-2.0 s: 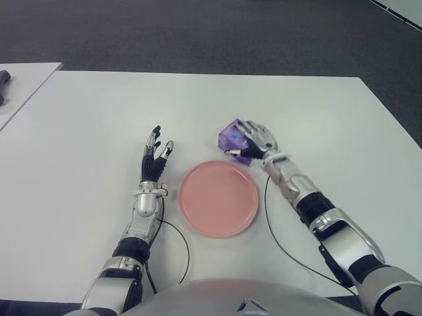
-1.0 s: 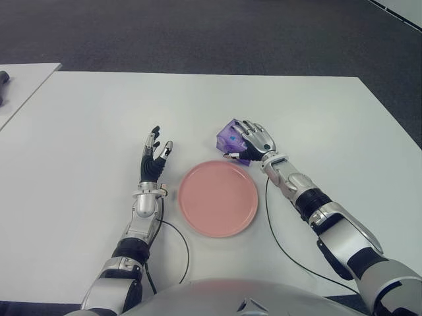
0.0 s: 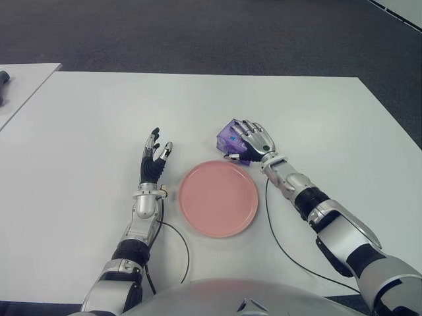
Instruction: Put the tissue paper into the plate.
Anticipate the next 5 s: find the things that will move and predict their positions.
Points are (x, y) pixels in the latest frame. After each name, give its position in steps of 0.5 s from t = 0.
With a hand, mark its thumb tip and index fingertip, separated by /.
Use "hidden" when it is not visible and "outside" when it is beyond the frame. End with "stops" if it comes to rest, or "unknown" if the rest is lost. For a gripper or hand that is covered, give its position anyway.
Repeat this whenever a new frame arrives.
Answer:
right robot hand: (225, 157)/(231, 127) (226, 158)/(232, 127) (230, 160)/(232, 127) (230, 158)/(231, 125) (231, 157)/(232, 126) (230, 157)/(233, 126) (230, 153)/(236, 123) (232, 147)/(238, 118) stops

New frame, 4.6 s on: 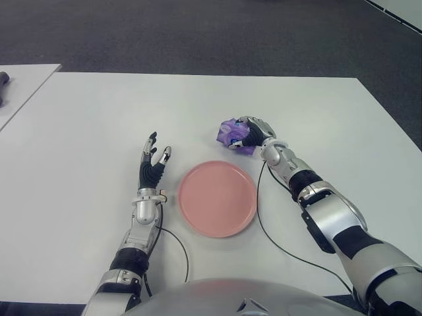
purple tissue pack: (239, 136) (239, 137) (239, 139) (240, 140) (243, 139) (245, 138) (245, 139) (244, 140) (245, 139) (246, 138) (250, 134)
right robot hand: (229, 147)/(237, 121) (229, 148)/(238, 122) (230, 148)/(239, 123) (231, 149)/(242, 125) (233, 145)/(246, 123) (235, 141)/(249, 122) (234, 143)/(249, 123) (234, 144)/(248, 123) (235, 142)/(250, 123) (237, 142)/(251, 122) (241, 139)/(253, 117)

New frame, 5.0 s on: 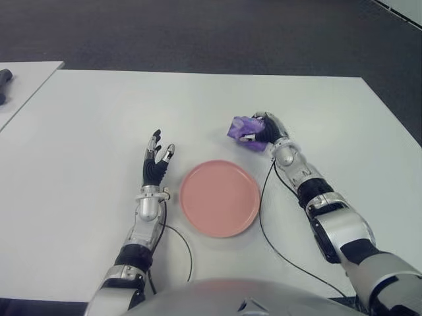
purple tissue pack: (250, 134) (254, 111) (258, 89) (260, 83) (239, 122) (223, 167) (228, 192) (233, 201) stops
right robot hand: (241, 139)/(253, 117) (244, 119)/(256, 92) (247, 99)/(260, 66) (248, 93)/(261, 58) (229, 134)/(235, 99) (214, 180)/(212, 144) (213, 197)/(207, 161) (212, 203)/(204, 168) (213, 191)/(207, 153) (215, 179)/(209, 138) (216, 168)/(212, 122)

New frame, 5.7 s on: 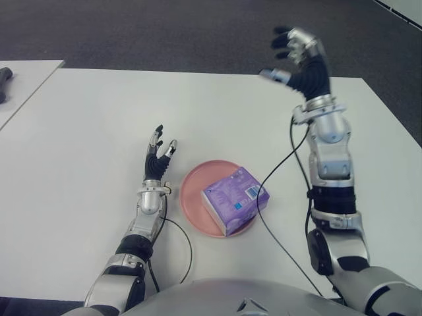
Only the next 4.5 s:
left robot hand: (175, 141)/(161, 126) (174, 142)/(161, 127) (173, 142)/(159, 128) (172, 143)/(159, 128) (172, 144)/(159, 129) stops
right robot hand: (261, 72)/(276, 30) (292, 51)/(311, 11) (301, 78)/(314, 50) (292, 104)/(297, 79) (280, 123)/(290, 98) (273, 157)/(289, 137) (261, 160)/(275, 142) (264, 160)/(276, 142) (267, 160)/(279, 140) (268, 160)/(278, 138)

